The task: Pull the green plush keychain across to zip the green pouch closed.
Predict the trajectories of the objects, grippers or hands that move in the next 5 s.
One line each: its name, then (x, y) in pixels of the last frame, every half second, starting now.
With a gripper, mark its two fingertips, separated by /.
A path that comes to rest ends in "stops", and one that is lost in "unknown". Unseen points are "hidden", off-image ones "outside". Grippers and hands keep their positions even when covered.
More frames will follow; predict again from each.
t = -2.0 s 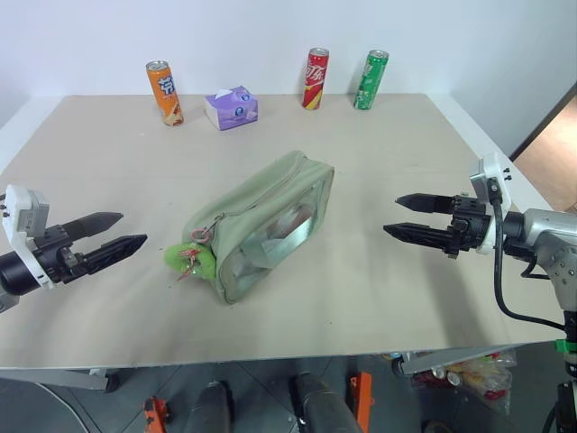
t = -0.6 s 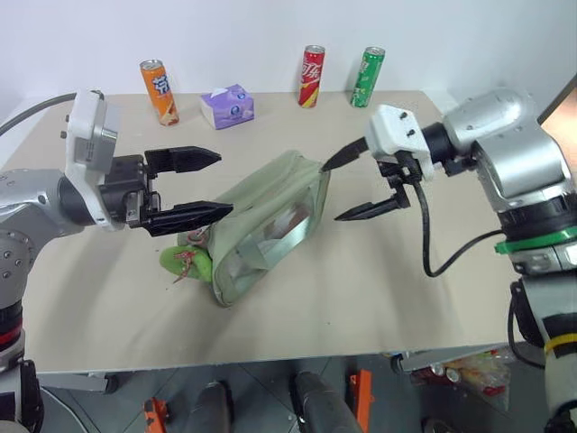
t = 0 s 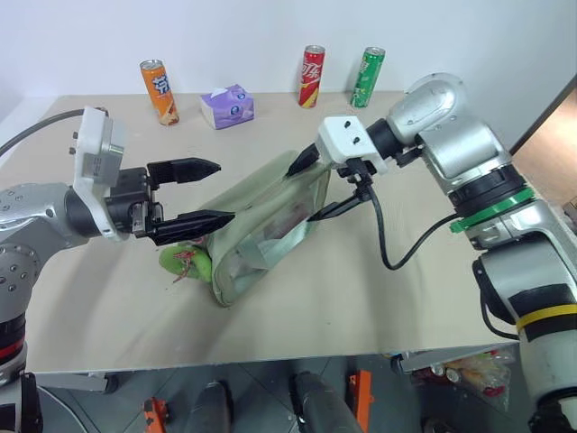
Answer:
green zippered pouch: (260, 226) (267, 218) (275, 211) (288, 205) (278, 190) (277, 219) stops
green plush keychain: (189, 261) (192, 241) (195, 221) (204, 198) (193, 166) (191, 200) (191, 201) (190, 202) (190, 202) (188, 203) (189, 198)
left gripper: (221, 168)/(235, 215) (225, 168)/(240, 215) (229, 169)/(244, 216) (236, 172)/(252, 216) (237, 168)/(251, 211) (231, 166)/(245, 209) (208, 169)/(224, 213) (185, 171)/(202, 216) (178, 178)/(195, 219) (164, 182)/(182, 216) (150, 191)/(170, 217)
right gripper: (287, 175)/(307, 220) (299, 175)/(307, 207) (311, 176)/(308, 195) (316, 175)/(310, 192) (307, 163)/(298, 181) (304, 190)/(298, 213) (310, 172)/(313, 205) (316, 154)/(328, 197) (354, 158)/(359, 199) (353, 197)/(346, 229) (356, 205)/(344, 217)

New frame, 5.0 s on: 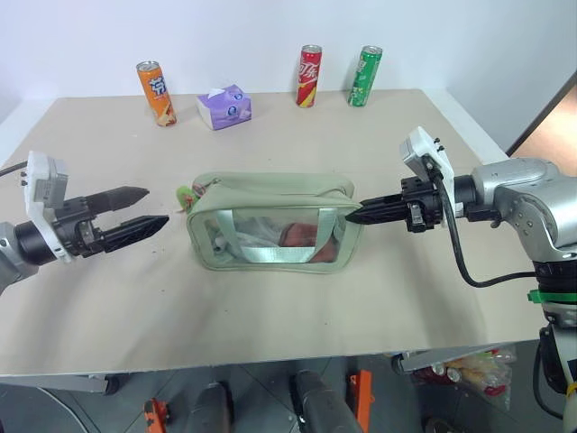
green plush keychain: (189, 198) (188, 200) (187, 201) (187, 201) (186, 198) (196, 169) (230, 143) (274, 174) (285, 177) (274, 160) (276, 173)
left gripper: (150, 191)/(170, 217) (121, 227)/(142, 240) (142, 221)/(160, 232) (167, 211)/(182, 219) (182, 206)/(188, 211) (192, 169)/(196, 174) (226, 132)/(228, 138) (278, 159)/(279, 166) (290, 154)/(292, 168) (266, 124)/(270, 153) (236, 128)/(242, 164)

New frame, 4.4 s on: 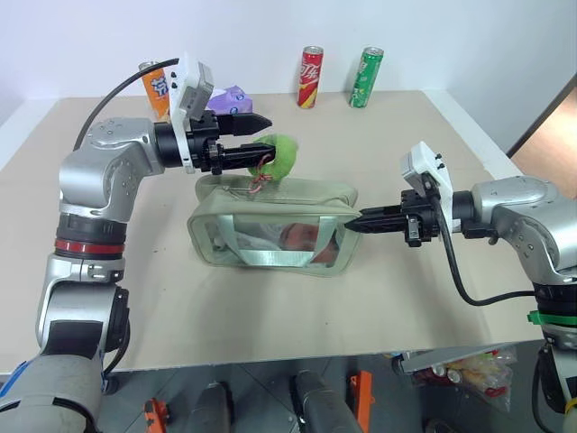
green plush keychain: (274, 158) (276, 171) (278, 183) (279, 189) (279, 189) (277, 189) (278, 186) (282, 185) stops
left gripper: (272, 124)/(276, 151) (242, 127)/(248, 162) (211, 131)/(220, 173) (173, 170)/(185, 204) (174, 203)/(188, 229) (190, 218)/(198, 227) (197, 218)/(204, 223) (201, 217)/(209, 222) (204, 215)/(212, 221) stops
right gripper: (355, 213)/(343, 225) (353, 213)/(342, 225) (351, 212)/(340, 225) (350, 212)/(338, 225) (350, 212)/(338, 225) (350, 212)/(338, 225) (349, 209)/(340, 225) (341, 194)/(339, 222) (333, 164)/(334, 206) (322, 154)/(327, 201) (308, 150)/(316, 200)

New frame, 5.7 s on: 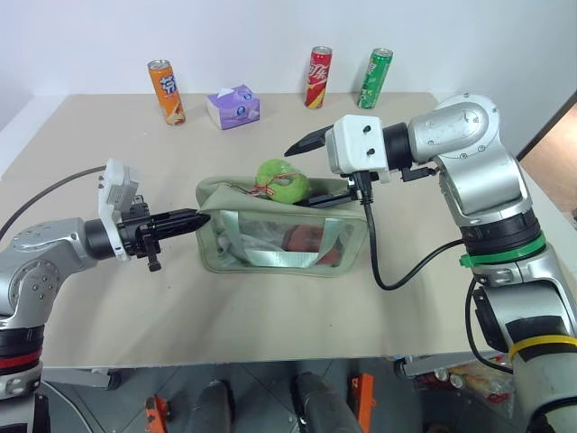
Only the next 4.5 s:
green plush keychain: (283, 181) (285, 177) (311, 172) (367, 174) (404, 226) (383, 241) (379, 220) (379, 213) (365, 242) (362, 243)
left gripper: (204, 213)/(211, 217) (204, 212)/(211, 216) (206, 210)/(213, 214) (208, 209)/(217, 213) (213, 210)/(221, 216) (212, 211)/(219, 216) (206, 210)/(214, 214) (202, 201)/(214, 210) (168, 201)/(186, 217) (123, 216)/(142, 229)
right gripper: (284, 154)/(294, 203) (289, 178)/(295, 194) (322, 173)/(325, 186) (378, 173)/(378, 186) (412, 229)/(412, 239) (387, 243)/(386, 253) (382, 220)/(378, 230) (390, 197)/(383, 215) (405, 195)/(400, 221) (437, 184)/(430, 208)

